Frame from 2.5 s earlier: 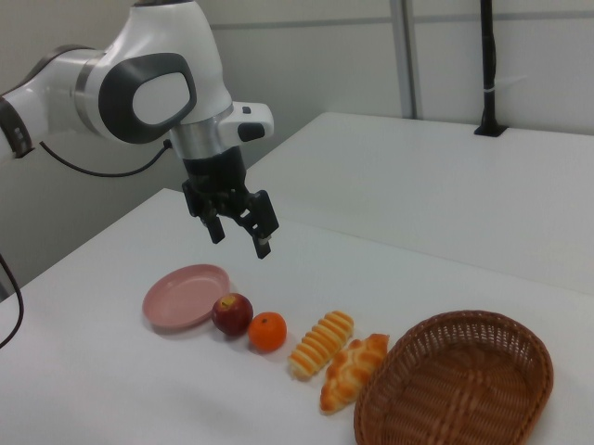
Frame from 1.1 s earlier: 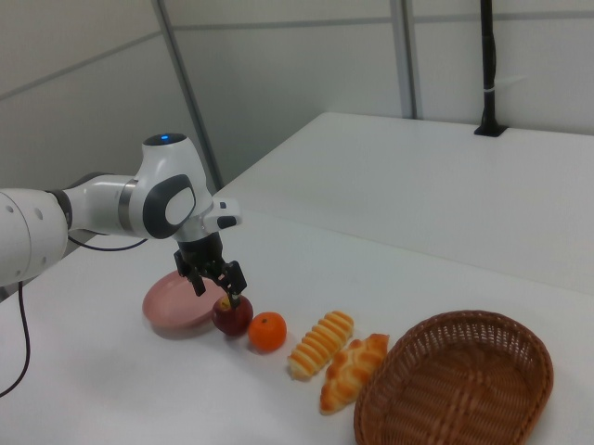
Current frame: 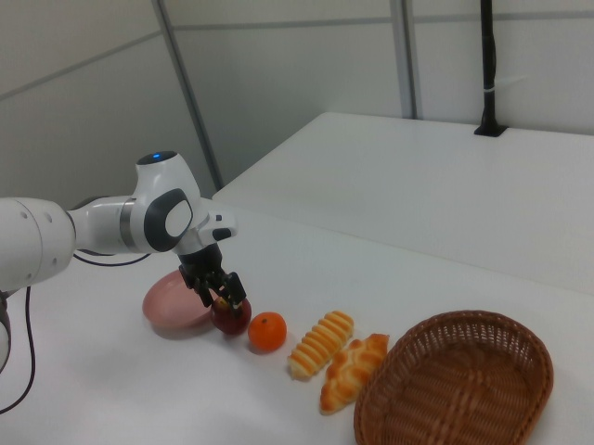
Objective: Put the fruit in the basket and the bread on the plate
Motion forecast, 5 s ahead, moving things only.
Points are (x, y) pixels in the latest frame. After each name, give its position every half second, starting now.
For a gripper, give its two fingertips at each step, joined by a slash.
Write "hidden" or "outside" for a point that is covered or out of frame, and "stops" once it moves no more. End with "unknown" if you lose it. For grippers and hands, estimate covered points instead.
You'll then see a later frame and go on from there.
red apple: (231, 314) (242, 303) (253, 291) (322, 299) (388, 345) (440, 415) stops
gripper: (239, 314)/(211, 304) (241, 315)/(217, 307) (258, 297)/(235, 288) (306, 277)/(283, 262) (430, 375)/(397, 353) (456, 414)/(413, 389) (443, 371)/(397, 350) (386, 350)/(347, 334) (376, 369)/(337, 354) (368, 376)/(329, 361) (358, 385)/(331, 375)

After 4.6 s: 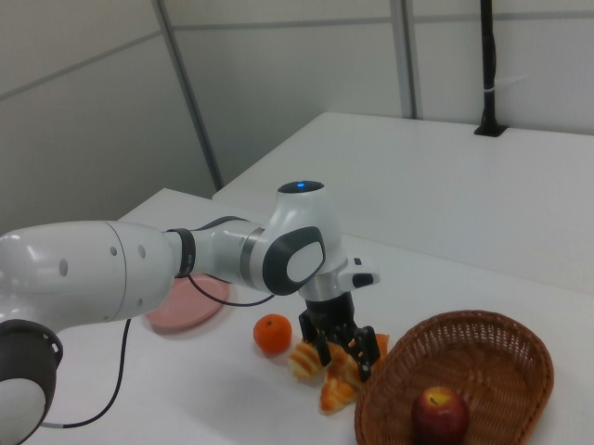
pointed braided bread: (354, 373) (354, 374) (311, 334) (269, 295) (241, 282) (224, 288) (208, 294) (200, 297) stops
gripper: (366, 379)/(330, 365) (356, 384)/(334, 375) (349, 367)/(338, 363) (286, 297)/(275, 294) (207, 278)/(196, 276) (200, 292)/(186, 290) (205, 276)/(174, 273) (243, 284)/(210, 279) (280, 310)/(242, 306) (285, 325)/(248, 321) (289, 342)/(257, 339)

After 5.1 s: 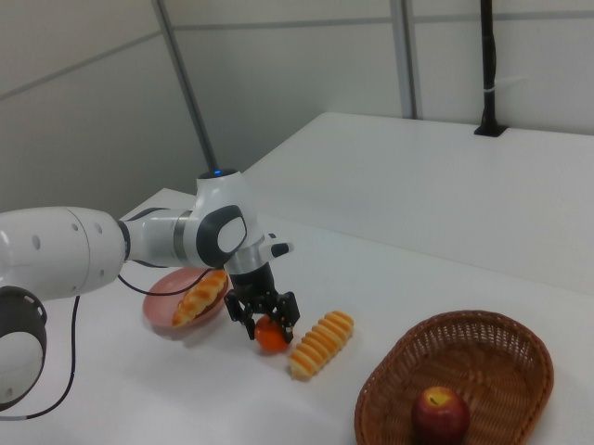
orange: (273, 334) (347, 318) (410, 326) (456, 367) (458, 375) (459, 381) stops
striped bread roll: (321, 345) (321, 345) (321, 345) (321, 345) (321, 345) (320, 344) (315, 340) (293, 328) (211, 286) (177, 275) (171, 282)
gripper: (289, 340)/(257, 337) (332, 292)/(299, 285) (458, 359)/(419, 342) (477, 374)/(431, 357) (408, 327)/(362, 313) (330, 344)/(291, 332) (328, 359)/(296, 348) (295, 337)/(283, 333) (199, 276)/(191, 275) (162, 286)/(155, 286) (175, 282)/(153, 284)

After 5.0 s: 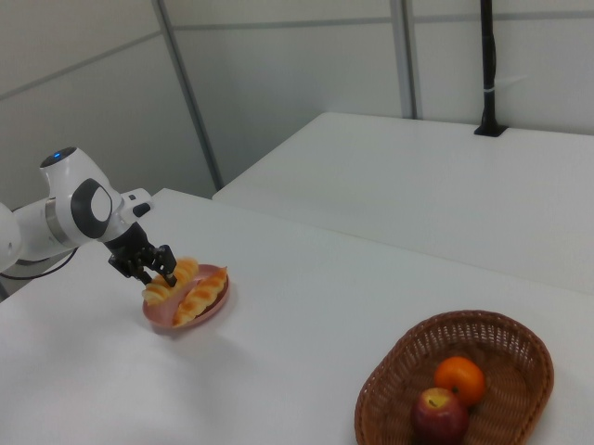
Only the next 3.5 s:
striped bread roll: (171, 282) (171, 288) (172, 293) stops
gripper: (174, 282)/(154, 284) (180, 263)/(149, 263) (215, 242)/(180, 229) (233, 277)/(197, 256) (259, 259)/(223, 241) (262, 259)/(226, 242) (268, 260)/(232, 242) (268, 261)/(232, 242)

